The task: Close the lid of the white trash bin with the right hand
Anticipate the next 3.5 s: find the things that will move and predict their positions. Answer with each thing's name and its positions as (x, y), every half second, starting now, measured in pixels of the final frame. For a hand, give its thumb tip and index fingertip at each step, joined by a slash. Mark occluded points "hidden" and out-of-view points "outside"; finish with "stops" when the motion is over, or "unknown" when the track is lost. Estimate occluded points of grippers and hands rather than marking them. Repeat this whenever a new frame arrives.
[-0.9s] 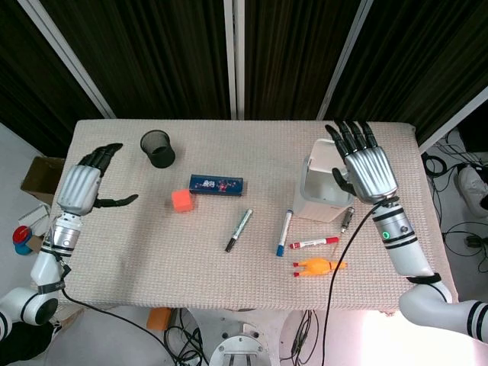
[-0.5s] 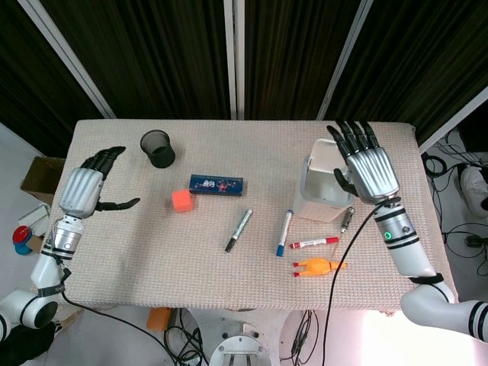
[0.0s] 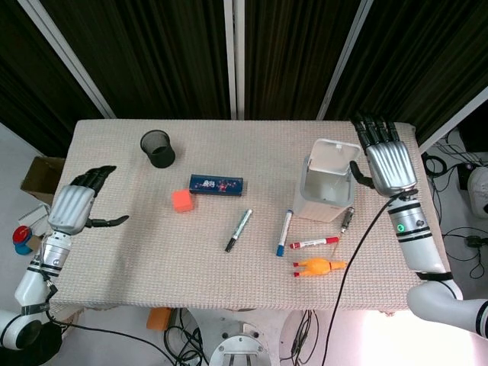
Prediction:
white trash bin lid: (334, 156) (334, 156) (333, 159) (334, 173) (327, 179) stops
left robot hand: (128, 217)/(116, 167) (100, 242)/(83, 194) (102, 239)/(87, 191) (105, 242)/(91, 193) (108, 239)/(95, 191) (104, 240)/(89, 191) (100, 245)/(84, 195) (93, 263)/(76, 213)
right robot hand: (352, 162)/(353, 120) (364, 165)/(366, 124) (343, 178)/(343, 134) (350, 204)/(345, 161) (351, 217)/(342, 178) (349, 218)/(341, 179) (362, 225)/(357, 185) (420, 242)/(429, 201)

